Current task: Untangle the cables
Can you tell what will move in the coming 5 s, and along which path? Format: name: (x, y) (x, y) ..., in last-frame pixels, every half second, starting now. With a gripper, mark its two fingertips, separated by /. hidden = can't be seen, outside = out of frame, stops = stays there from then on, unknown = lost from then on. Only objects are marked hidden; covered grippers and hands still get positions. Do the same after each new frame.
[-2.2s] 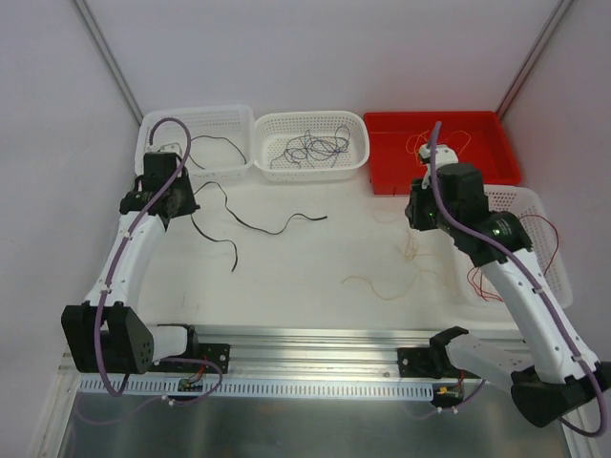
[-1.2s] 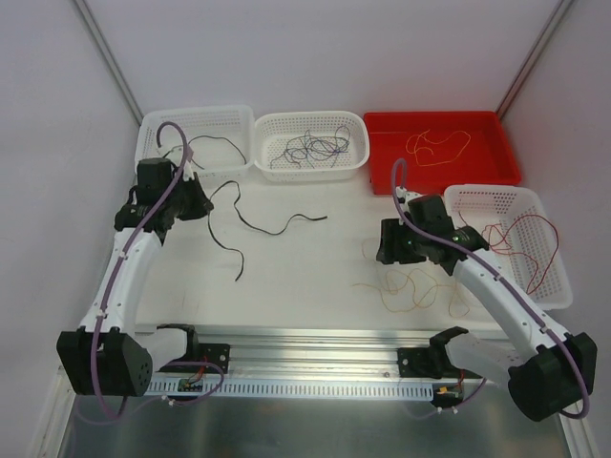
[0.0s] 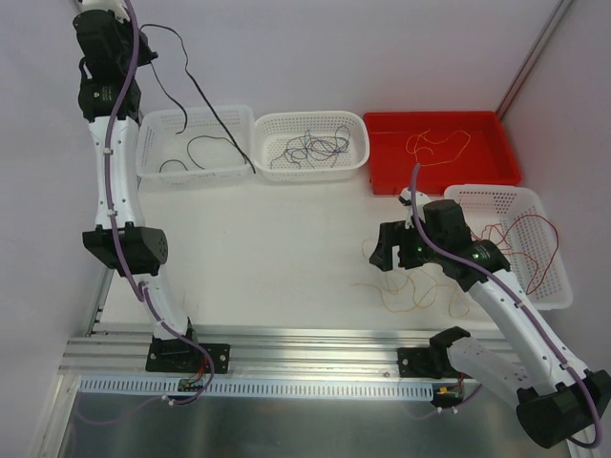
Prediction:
flat black cable: (192, 93) (202, 133) (199, 149) (193, 149) stops
long thin yellow cable: (415, 278) (415, 278) (415, 278) (415, 278) (405, 271) (368, 239) (323, 196) (322, 199) (324, 199) (351, 189) (390, 175)
short thin yellow cable: (399, 293) (399, 293) (399, 293) (399, 293) (388, 291) (354, 270) (316, 238) (324, 243) (322, 241) (303, 240) (268, 236)
robot's left gripper: (143, 35)/(144, 34) (175, 110)/(177, 110) (167, 132)/(195, 122) (203, 177)/(233, 171) (218, 224)/(247, 221) (219, 223)/(248, 221) (245, 227)/(272, 230) (281, 253)/(304, 261) (294, 262)/(309, 267) (283, 254)/(284, 254) (233, 254)/(234, 253)
robot's right gripper: (371, 259)/(398, 254) (372, 263)/(399, 258) (380, 265)/(408, 261) (380, 275)/(401, 273) (372, 276)/(374, 276) (330, 191)/(330, 191) (312, 180)/(312, 180) (305, 185)/(305, 185) (305, 184)/(305, 184) (351, 166)/(351, 166) (426, 155)/(426, 155)

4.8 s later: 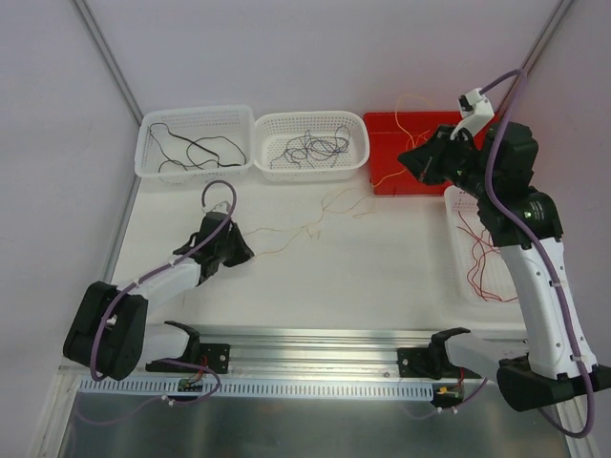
long thin yellow cable: (379, 177) (403, 173) (466, 160) (451, 158) (447, 159) (438, 142) (430, 156) stops
short thin yellow cable: (282, 239) (252, 232) (214, 224) (209, 222) (267, 232) (270, 234) (276, 237) (291, 243) (301, 247) (308, 245) (322, 219)
robot's left gripper: (252, 253)/(253, 252) (223, 249)/(224, 248) (191, 252)/(192, 251) (209, 242)/(209, 242) (252, 263)/(253, 262) (255, 267)/(255, 267) (259, 269)/(260, 269) (277, 269)/(278, 269) (289, 270)/(289, 270) (291, 272)/(292, 272) (271, 255)/(299, 260)
robot's right gripper: (400, 156)/(400, 156) (430, 158)/(430, 158) (472, 149)/(472, 149) (458, 145)/(458, 145) (456, 109)/(456, 109) (443, 98)/(444, 99) (423, 137)/(445, 148) (348, 206)/(370, 203) (308, 255)/(325, 246) (304, 252)/(304, 252) (323, 223)/(323, 223)

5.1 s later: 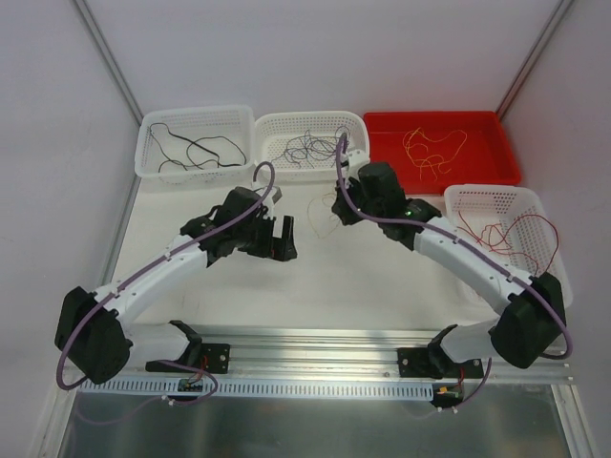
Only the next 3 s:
short thin yellow cable: (326, 214) (401, 149) (406, 152) (403, 158) stops
robot's left gripper: (267, 248)/(296, 254) (227, 230)/(261, 237) (213, 228)/(249, 233) (210, 225)/(246, 230) (168, 223)/(208, 224) (125, 267)/(166, 265) (117, 278)/(156, 269)
robot's right gripper: (334, 208)/(334, 208) (420, 121)/(420, 121) (415, 144)/(435, 148) (436, 118)/(470, 126) (503, 198)/(557, 207) (484, 276)/(533, 282) (472, 278)/(517, 284)

